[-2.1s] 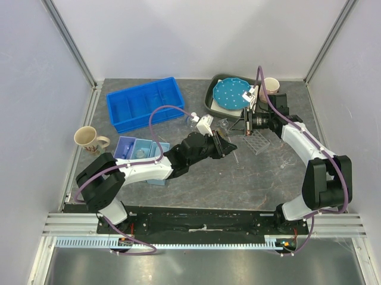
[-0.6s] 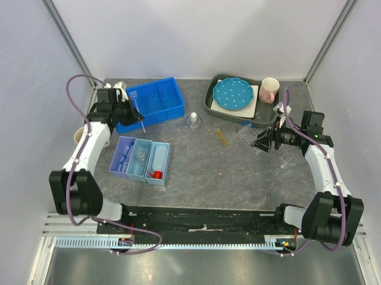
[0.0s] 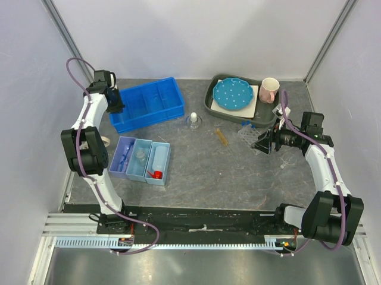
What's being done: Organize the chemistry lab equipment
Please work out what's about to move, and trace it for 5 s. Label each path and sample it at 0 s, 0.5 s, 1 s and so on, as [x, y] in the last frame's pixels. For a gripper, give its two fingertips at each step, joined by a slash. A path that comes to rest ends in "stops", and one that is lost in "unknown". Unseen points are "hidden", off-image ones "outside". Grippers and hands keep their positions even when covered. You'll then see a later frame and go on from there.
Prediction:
robot's left gripper: [121, 111]/[121, 111] [122, 114]/[122, 114] [122, 118]/[124, 117] [119, 116]/[124, 115] [121, 111]/[134, 106] [164, 125]/[179, 125] [184, 129]/[202, 132] [187, 122]/[204, 126] [186, 120]/[202, 125] [188, 120]/[203, 125] [189, 123]/[203, 127]

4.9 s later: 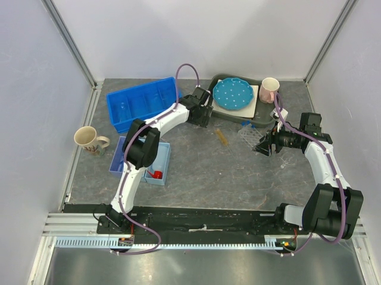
round glass flask with white stopper: [193, 121] [176, 112] [145, 100] [137, 99] [136, 102] [136, 104] stops
robot's left gripper: [189, 121]/[204, 126] [182, 110]/[198, 114] [130, 97]/[145, 94] [131, 101]/[146, 98] [130, 103]/[144, 102] [129, 105]/[143, 105] [128, 105]/[145, 105] [128, 102]/[145, 102] [121, 86]/[139, 84] [131, 118]/[147, 116] [139, 130]/[154, 132]
robot's right gripper: [253, 148]/[260, 140] [253, 148]/[260, 140] [253, 148]/[260, 140] [253, 149]/[260, 141] [253, 149]/[260, 141] [253, 149]/[260, 141] [253, 149]/[259, 141] [253, 149]/[259, 141] [253, 149]/[260, 141] [258, 146]/[269, 135] [277, 145]/[294, 135]

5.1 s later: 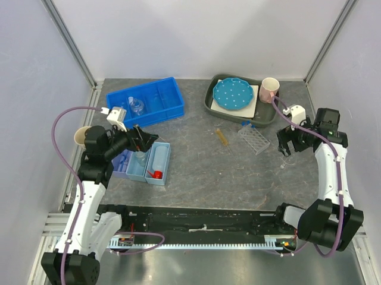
small clear glass beaker: [286, 162] [286, 162] [286, 161] [286, 157] [279, 149] [270, 144] [264, 143] [263, 144] [255, 148] [228, 141] [187, 115]
robot's left gripper: [142, 131]/[157, 135] [146, 135]/[160, 140] [146, 136]/[160, 140] [147, 136]/[162, 140] [180, 143]/[190, 145] [237, 142]/[253, 137] [249, 146]/[263, 143] [254, 143]/[255, 143] [248, 145]/[249, 145] [233, 143]/[233, 143] [182, 113]/[183, 113]
robot's right gripper: [280, 149]/[297, 139] [290, 157]/[303, 153] [291, 158]/[298, 156] [292, 157]/[292, 157] [286, 145]/[286, 145] [274, 141]/[274, 141] [269, 141]/[269, 141] [267, 142]/[267, 142] [259, 145]/[262, 144] [250, 149]/[260, 142] [255, 149]/[266, 140]

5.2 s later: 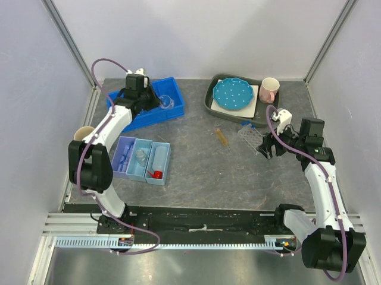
small clear glass beaker: [166, 102] [160, 100] [156, 101] [153, 102] stops
robot's left gripper: [161, 103]/[162, 103] [147, 90]/[147, 90] [149, 98]/[149, 98] [149, 103]/[149, 103] [147, 103]/[151, 101] [147, 93]/[156, 90] [150, 103]/[161, 100] [145, 130]/[159, 131] [142, 137]/[157, 140] [141, 137]/[156, 140] [145, 140]/[159, 143]
robot's right gripper: [257, 148]/[270, 138] [257, 148]/[270, 139] [257, 149]/[270, 140] [258, 149]/[271, 140] [258, 149]/[271, 140] [258, 149]/[271, 140] [256, 151]/[269, 141] [244, 163]/[252, 151] [228, 163]/[233, 154] [227, 152]/[230, 149] [229, 150]/[231, 148]

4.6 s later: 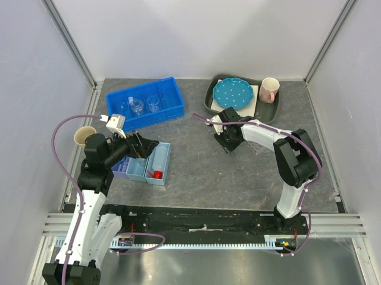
test tube brush with tan bristles: [224, 141] [225, 143] [222, 142] [216, 139] [217, 137] [186, 123] [167, 89] [169, 97] [173, 98] stops
robot's left gripper: [142, 138]/[157, 141] [148, 140]/[161, 144] [176, 153]/[182, 159] [209, 158]/[218, 159] [226, 151]/[226, 151] [194, 139]/[194, 139] [173, 101]/[173, 101] [172, 103]/[173, 102] [170, 106]/[172, 104] [142, 94]/[156, 92] [126, 111]/[144, 114]
robot's right gripper: [227, 152]/[231, 149] [229, 149]/[230, 149] [224, 146]/[224, 146] [217, 145]/[217, 145] [218, 143]/[218, 143] [234, 144]/[242, 132] [242, 148]/[250, 134] [242, 148]/[250, 135] [242, 149]/[250, 135] [255, 140]/[270, 126] [283, 101]/[307, 102]

